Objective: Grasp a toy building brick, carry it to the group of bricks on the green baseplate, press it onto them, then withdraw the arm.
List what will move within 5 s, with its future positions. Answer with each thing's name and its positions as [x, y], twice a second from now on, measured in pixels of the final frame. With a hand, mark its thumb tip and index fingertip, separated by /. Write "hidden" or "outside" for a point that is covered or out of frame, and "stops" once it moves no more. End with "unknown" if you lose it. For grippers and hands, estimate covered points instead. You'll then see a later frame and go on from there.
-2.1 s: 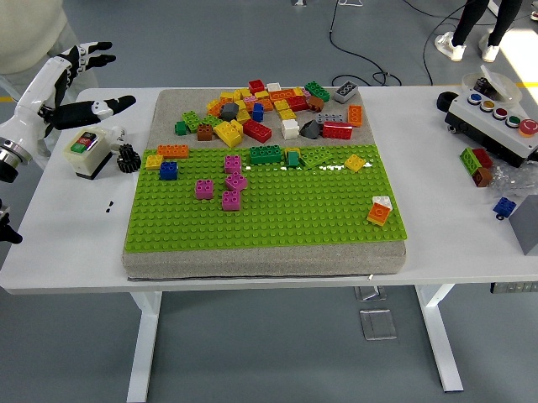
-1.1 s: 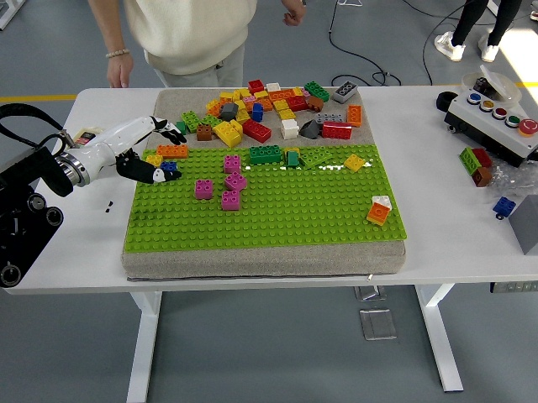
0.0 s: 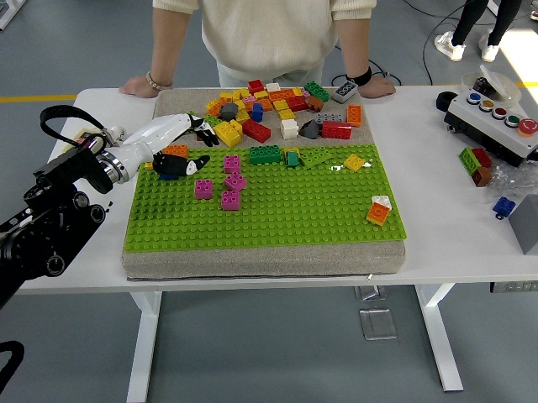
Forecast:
pink square brick: [204, 189] [204, 189] [204, 189] [204, 189] [204, 189] [204, 189] [204, 189] [203, 191] [205, 185] [203, 178] [199, 187]
blue square brick: [257, 113] [257, 113] [257, 113] [257, 113] [257, 113] [257, 113] [257, 113] [262, 117] [267, 123] [275, 128] [275, 128]
long grey brick: [346, 92] [346, 92] [346, 92] [346, 92] [346, 92] [346, 92] [346, 92] [338, 92] stops
long orange brick: [259, 106] [259, 106] [259, 106] [259, 106] [259, 106] [259, 106] [259, 106] [257, 112] [259, 117] [264, 118] [265, 117]
white and black robot hand: [209, 158]/[218, 143] [210, 174]/[224, 145] [209, 194]/[225, 155] [206, 201]/[223, 164] [203, 202]/[218, 170] [201, 201]/[213, 177] [202, 199]/[213, 179] [201, 200]/[212, 181] [203, 194]/[214, 175] [202, 186]/[212, 168] [198, 196]/[208, 177]
human hand on the left: [147, 92]/[120, 91] [147, 92]/[120, 91] [147, 92]/[120, 91] [147, 92]/[120, 91] [147, 92]/[120, 91] [147, 92]/[120, 91] [170, 78]/[160, 80] [282, 102]/[271, 111] [289, 111]/[275, 115] [295, 107]/[282, 112] [299, 104]/[284, 108]
human hand on the right: [367, 94]/[393, 91] [367, 94]/[394, 92] [367, 94]/[394, 92] [367, 94]/[394, 92] [367, 94]/[394, 92] [367, 94]/[394, 92] [353, 68]/[388, 74] [295, 86]/[313, 101] [294, 91]/[311, 107] [296, 91]/[314, 106] [297, 91]/[316, 106]

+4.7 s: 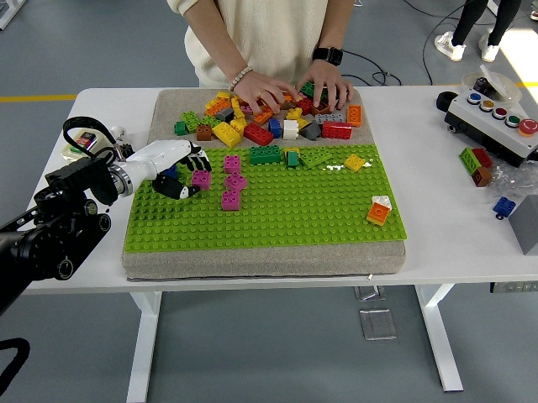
pink square brick: [201, 180] [198, 192] [197, 202] [198, 207] [198, 209] [198, 212] [196, 214] stops
long orange brick: [279, 98] [282, 105] [283, 106] [300, 127] [341, 196] [345, 197] stops
red square brick: hidden hidden [249, 107] [250, 108] [301, 184] [305, 187] stops
white square brick: [290, 130] [290, 130] [290, 130] [290, 130] hidden [290, 131] [337, 171] stops
blue square brick: [275, 128] [275, 128] [275, 128] [275, 128] hidden [275, 129] [274, 129] [275, 129] [308, 167] [304, 178] [304, 178]
long red brick: [258, 134] [258, 134] [258, 134] [258, 134] [258, 134] [258, 134] [258, 134] [258, 134] [258, 134] [259, 136] [274, 160]
white and black robot hand: [199, 189]/[210, 170] [197, 201]/[206, 182] [195, 211]/[205, 192] [197, 216]/[207, 197] [197, 217]/[207, 199] [196, 221]/[207, 201] [194, 223]/[204, 204] [197, 226]/[207, 207] [195, 226]/[206, 203] [197, 227]/[208, 197] [203, 223]/[212, 191]
human hand on the left: [299, 99]/[283, 102] [298, 107]/[284, 112] [298, 107]/[286, 116] [309, 125]/[307, 139] [345, 191]/[355, 207] [294, 124]/[302, 133] [330, 164]/[336, 171] [283, 124]/[272, 131] [303, 160]/[307, 169] [266, 124]/[261, 134] [276, 155]/[280, 165]

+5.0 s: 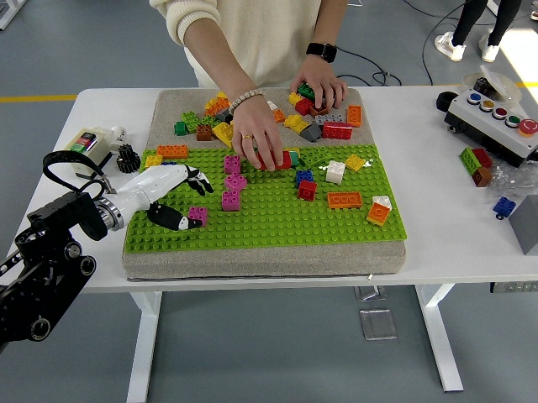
long red brick: [274, 160] [273, 170] stops
long red brick: [305, 106] [305, 106] [302, 102] [296, 102] [297, 104] [289, 159] [281, 201] stops
long dark green brick: [310, 92] [310, 92] [310, 92] [309, 91] [309, 92] [309, 92] [326, 84] [342, 128] [341, 156] [338, 160] [338, 160]
long grey brick: hidden hidden [327, 97] [328, 94] [329, 94] [330, 94] [349, 84] [366, 128] [372, 158] stops
white and black robot hand: [203, 223]/[212, 191] [213, 233]/[208, 205] [211, 234]/[201, 209] [211, 236]/[200, 212] [209, 237]/[200, 213] [209, 238]/[199, 214] [210, 235]/[199, 211] [216, 224]/[205, 197] [221, 215]/[222, 174] [224, 212]/[236, 162] [224, 211]/[238, 168]
human hand on the left: [276, 155]/[280, 165] [293, 106]/[297, 117] [306, 93]/[310, 104] [306, 92]/[309, 105] [303, 95]/[307, 108] [290, 149]/[288, 164] [278, 141]/[271, 154] [198, 95]/[189, 106] [146, 82]/[139, 92] [203, 110]/[198, 127] [248, 139]/[237, 160]
human hand on the right: [293, 92]/[318, 107] [294, 89]/[319, 104] [298, 85]/[320, 99] [300, 83]/[319, 99] [300, 83]/[319, 100] [299, 83]/[319, 102] [312, 79]/[338, 94] [324, 125]/[356, 140] [333, 134]/[375, 150] [347, 98]/[385, 107] [358, 88]/[389, 89]

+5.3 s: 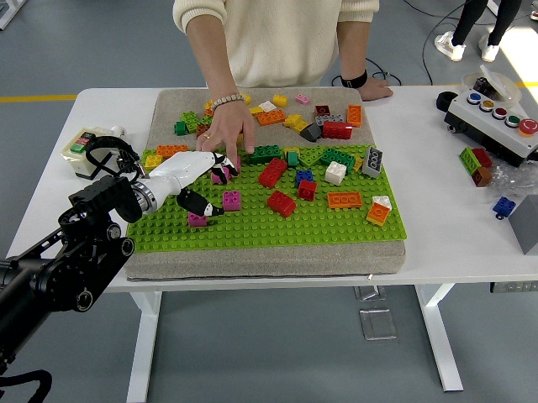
pink square brick: [231, 201] [231, 201] [231, 201] [231, 201] [231, 201] [231, 201] [231, 201] [232, 199] [233, 196] [224, 190] [212, 189]
pink square brick: [220, 175] [203, 177] [193, 181] hidden hidden hidden hidden hidden hidden [192, 182] [192, 182]
white and black robot hand: [224, 212]/[237, 174] [227, 209]/[240, 174] [234, 210]/[248, 174] [237, 214]/[250, 178] [236, 215]/[248, 181] [236, 213]/[246, 186] [236, 210]/[245, 188] [236, 207]/[244, 188] [238, 202]/[244, 186] [230, 197]/[235, 181] [218, 197]/[223, 181]
human hand on the left: [250, 152]/[234, 170] [236, 155]/[214, 171] [183, 98]/[168, 112] [157, 91]/[133, 93] [154, 96]/[127, 92] stops

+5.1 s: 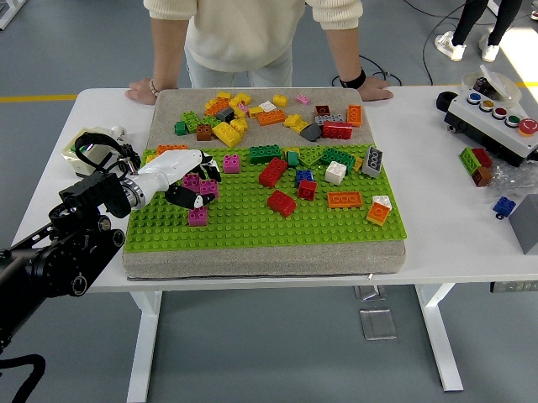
pink square brick: [209, 189] [204, 191] [200, 193] [198, 195] [198, 192] [199, 188] [198, 189] [197, 193] stops
pink square brick: [192, 182] [192, 182] [192, 182] [192, 182] [192, 182] [202, 176] [227, 177] [241, 184] stops
white and black robot hand: [215, 196]/[220, 181] [209, 198]/[215, 182] [205, 200]/[211, 185] [204, 202]/[210, 187] [204, 200]/[210, 185] [204, 195]/[210, 180] [203, 196]/[209, 181] [202, 200]/[208, 185] stops
human hand on the left: [154, 97]/[127, 92] [154, 97]/[127, 92] [154, 97]/[127, 92] [153, 93]/[129, 92] [179, 116]/[159, 122] [230, 150]/[212, 168] [234, 116]/[223, 134] [199, 92]/[186, 99] [156, 96]/[131, 94] stops

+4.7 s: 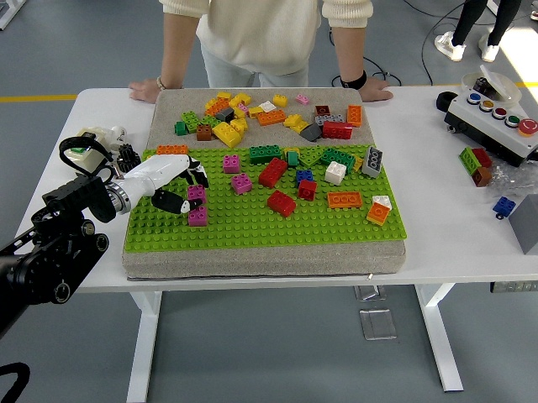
pink square brick: [197, 195] [197, 196] [197, 196] [197, 198] [197, 198] [197, 198] [197, 198] [200, 199] [208, 201] stops
white and black robot hand: [202, 201]/[208, 186] [202, 203]/[208, 188] [202, 204]/[208, 188] [202, 205]/[208, 189] [202, 205]/[208, 188] [202, 205]/[209, 187] [202, 206]/[210, 187] [203, 206]/[212, 187] [203, 206]/[212, 183] [208, 202]/[219, 179] [214, 219]/[224, 189]

